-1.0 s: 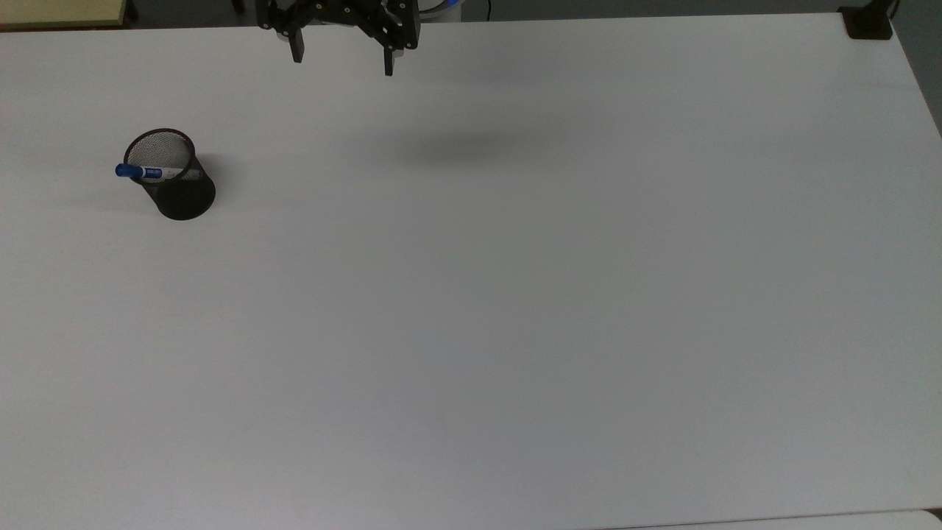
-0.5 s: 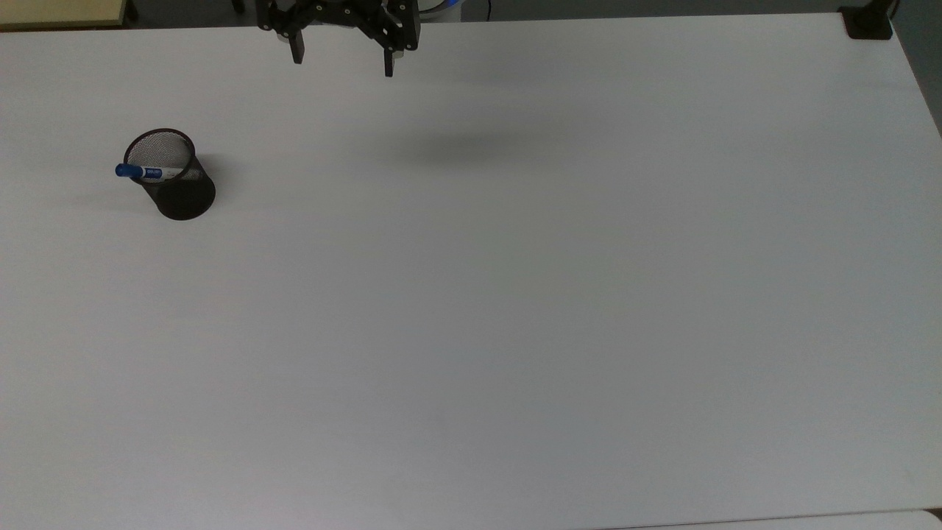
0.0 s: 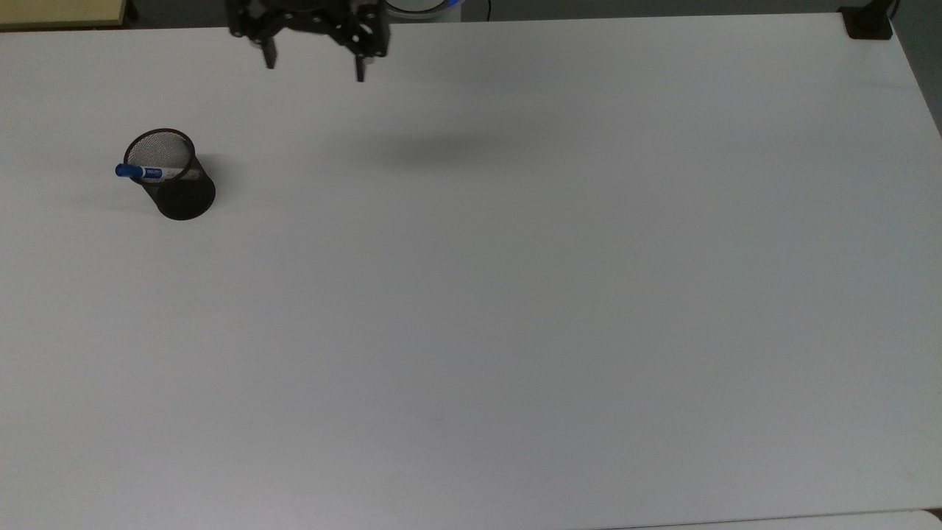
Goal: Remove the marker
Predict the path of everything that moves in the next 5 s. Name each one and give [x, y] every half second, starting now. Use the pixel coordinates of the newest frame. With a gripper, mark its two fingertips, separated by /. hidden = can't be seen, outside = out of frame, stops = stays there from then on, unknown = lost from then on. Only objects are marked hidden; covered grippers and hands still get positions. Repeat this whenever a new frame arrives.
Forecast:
blue and white marker: [155, 174] [155, 174] [155, 174] [155, 174] [154, 174] [148, 170] [125, 161] [166, 122] [263, 123] [330, 163] [346, 199]
gripper: [277, 64]/[358, 76] [157, 88]/[233, 109] [92, 127]/[155, 150] [108, 154]/[145, 169] [114, 170]/[140, 180] [123, 174]/[135, 179] [100, 167]/[112, 171] [107, 111]/[122, 114] [269, 139]/[283, 138] [327, 174]/[340, 173] [330, 197]/[384, 198]

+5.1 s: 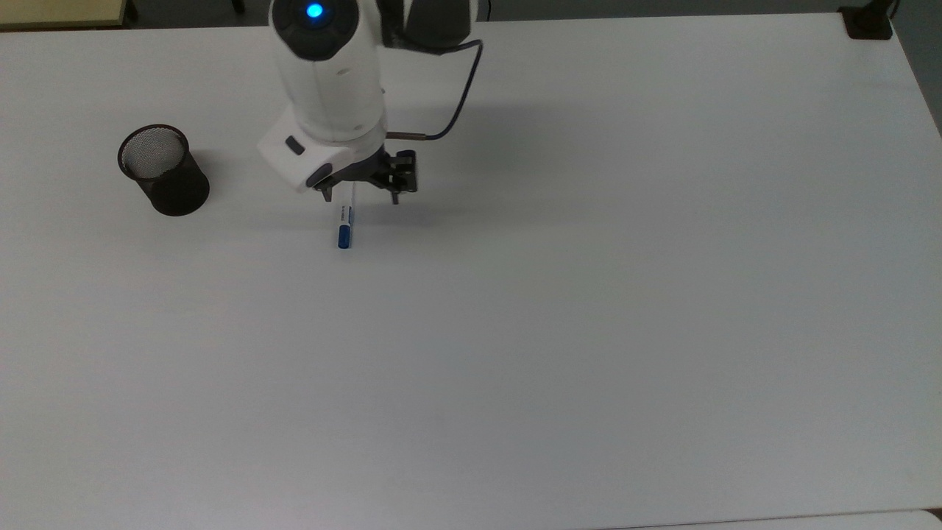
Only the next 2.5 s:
gripper: [333, 196]/[392, 198] [358, 117]/[434, 122] [345, 38]/[429, 46] [336, 30]/[419, 39] stops

